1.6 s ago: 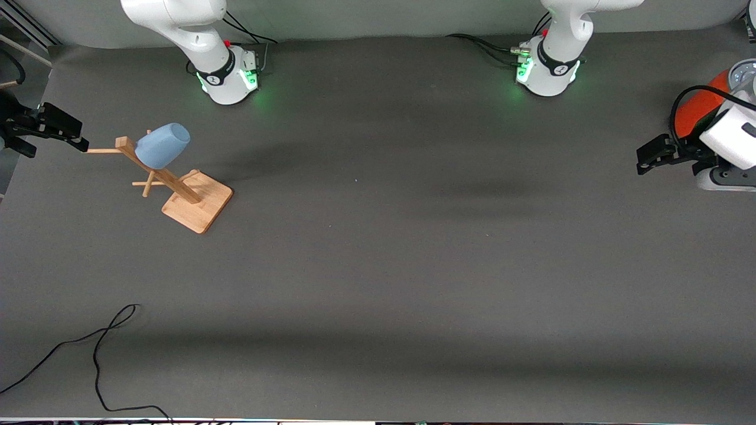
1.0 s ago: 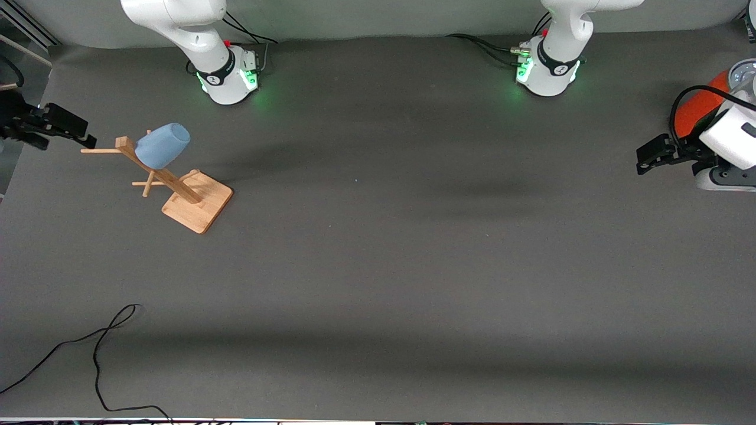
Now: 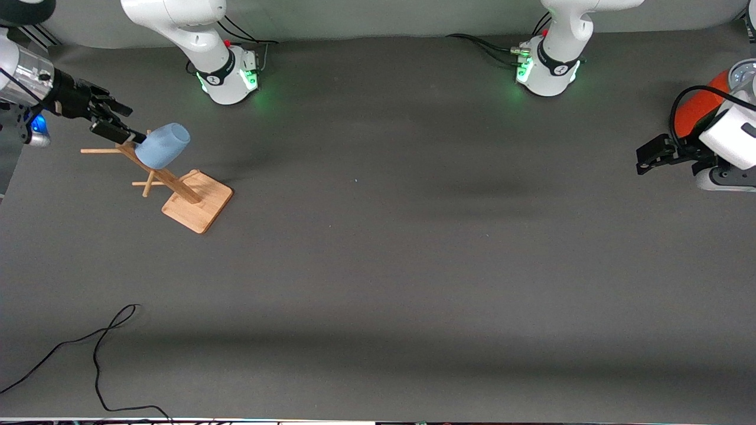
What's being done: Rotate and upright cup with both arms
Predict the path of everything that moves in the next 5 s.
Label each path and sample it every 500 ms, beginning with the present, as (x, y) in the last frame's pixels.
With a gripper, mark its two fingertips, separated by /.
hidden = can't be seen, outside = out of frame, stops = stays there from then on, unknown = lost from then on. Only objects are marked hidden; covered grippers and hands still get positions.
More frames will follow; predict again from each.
light blue cup: (163, 145) (164, 145) (166, 145) (168, 144) (163, 134) (196, 118) (301, 105) (357, 125) (374, 139) (391, 152) (395, 159)
robot's right gripper: (132, 115)/(144, 140) (152, 130)/(162, 156) (161, 136)/(170, 158) (164, 135)/(171, 157) (158, 124)/(163, 148) (191, 106)/(195, 131) (295, 95)/(302, 120) (350, 116)/(359, 138) (377, 146)/(386, 167) (387, 148)/(396, 168) (386, 150)/(395, 169)

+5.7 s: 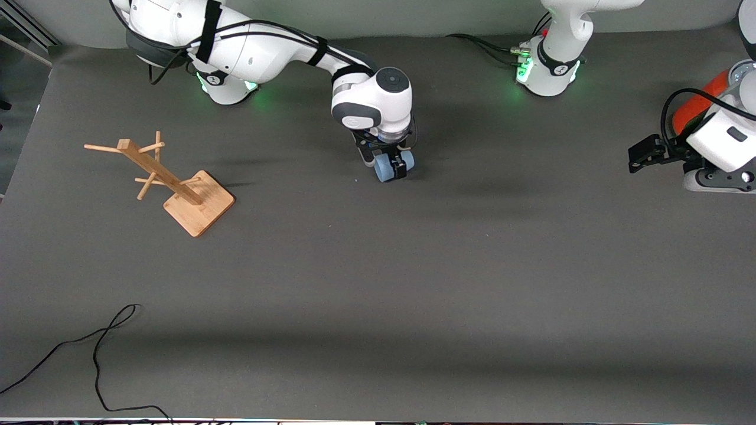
light blue cup: (395, 165) (398, 173) (403, 180) stops
robot's left gripper: (633, 168)/(683, 170) (630, 167)/(680, 169) (618, 166)/(668, 167) (583, 163)/(631, 162) (538, 164)/(584, 159) (462, 165)/(503, 153) (396, 178)/(430, 161) (380, 178)/(406, 163) (391, 187)/(415, 172) (401, 185)/(420, 171) (412, 175)/(414, 173)
robot's right gripper: (385, 154)/(396, 177) (395, 135)/(407, 160) (386, 128)/(408, 151) (326, 161)/(356, 182) (218, 184)/(253, 199) (106, 175)/(148, 181) (84, 173)/(126, 175) (90, 177)/(131, 176) (98, 183)/(139, 182) stops

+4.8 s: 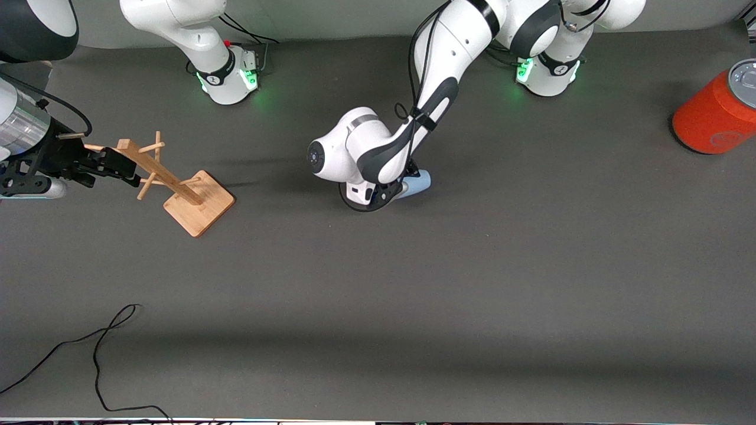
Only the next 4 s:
light blue cup: (409, 184) (400, 182) hidden (426, 172) (420, 180) (415, 191) stops
robot's left gripper: (407, 180)/(418, 172) (411, 173)/(412, 172) (420, 165)/(422, 164) (437, 162)/(439, 162) (428, 179)/(430, 178) (425, 191)/(426, 191) (420, 192)/(435, 188) (431, 156)/(467, 151) (554, 142)/(597, 139)

